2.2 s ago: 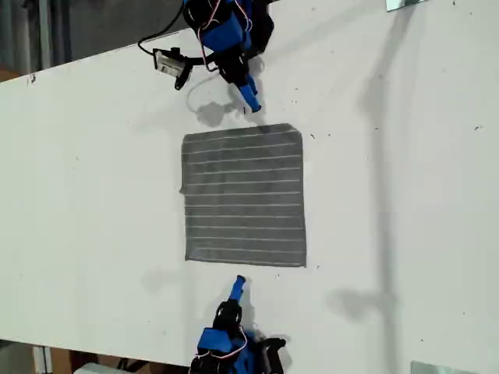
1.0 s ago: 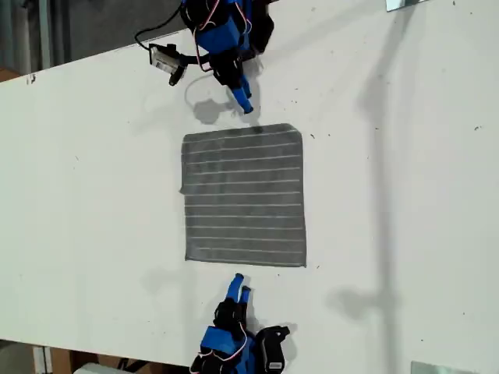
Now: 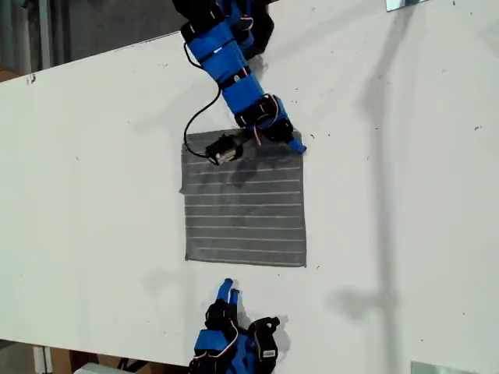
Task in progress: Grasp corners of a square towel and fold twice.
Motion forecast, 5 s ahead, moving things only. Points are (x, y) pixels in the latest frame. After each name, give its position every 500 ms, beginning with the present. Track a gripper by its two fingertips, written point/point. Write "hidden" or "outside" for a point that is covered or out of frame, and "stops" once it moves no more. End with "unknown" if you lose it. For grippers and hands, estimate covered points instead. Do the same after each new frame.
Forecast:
gray striped towel: (244, 196) (244, 196) (245, 195) (245, 195) (246, 195) (250, 196) (258, 201) (243, 206) (222, 208) (206, 208) (209, 206)
robot's left gripper: (236, 288)/(232, 282) (238, 288)/(234, 282) (248, 295)/(248, 287) (288, 266)/(292, 254) (301, 253)/(306, 241) (313, 243)/(313, 243) (315, 244)/(315, 244) (264, 255)/(264, 255) (217, 265)/(217, 265) (184, 263)/(184, 263) (199, 258)/(199, 258)
robot's right gripper: (280, 119)/(295, 144) (288, 128)/(290, 130) (288, 130)/(289, 130) (289, 129)/(290, 130) (292, 129)/(292, 130) (294, 130)/(294, 130) (290, 132)/(291, 132) (250, 149)/(250, 150) (201, 159)/(201, 160) (174, 161)/(174, 162) (189, 154)/(189, 154)

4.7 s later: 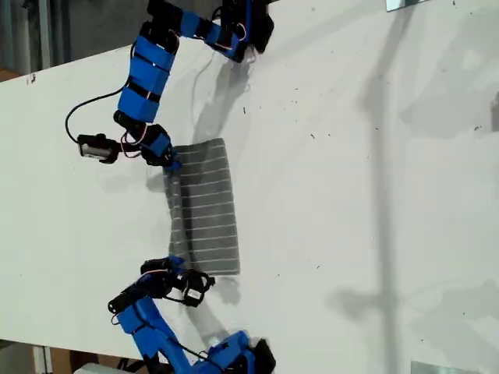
gray striped towel: (202, 207) (212, 206) (214, 206) (215, 207) (218, 207) (217, 201) (212, 176) (211, 156) (211, 173) (211, 183) (211, 188)
robot's left gripper: (180, 261)/(180, 261) (210, 262)/(210, 261) (222, 266)/(222, 265) (225, 267)/(228, 254) (209, 274)/(213, 253) (217, 277)/(219, 256) (228, 292)/(224, 275) (232, 293)/(227, 282) (229, 290)/(224, 280) (210, 296)/(204, 287) (210, 296)/(205, 288)
robot's right gripper: (172, 160)/(172, 160) (199, 149)/(200, 150) (212, 142)/(212, 142) (215, 139)/(222, 154) (203, 134)/(213, 159) (206, 128)/(215, 151) (210, 114)/(210, 115) (210, 98)/(210, 98) (192, 141)/(192, 142) (194, 178)/(194, 180) (194, 190)/(202, 208)

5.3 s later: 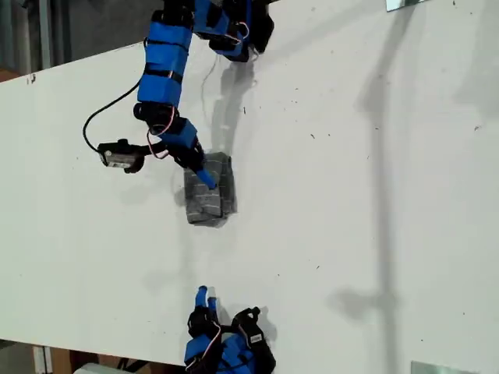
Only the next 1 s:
robot's left gripper: (211, 295)/(206, 289) (240, 288)/(237, 281) (244, 288)/(244, 288)
robot's right gripper: (201, 160)/(206, 182) (259, 123)/(260, 147) (234, 103)/(228, 118)

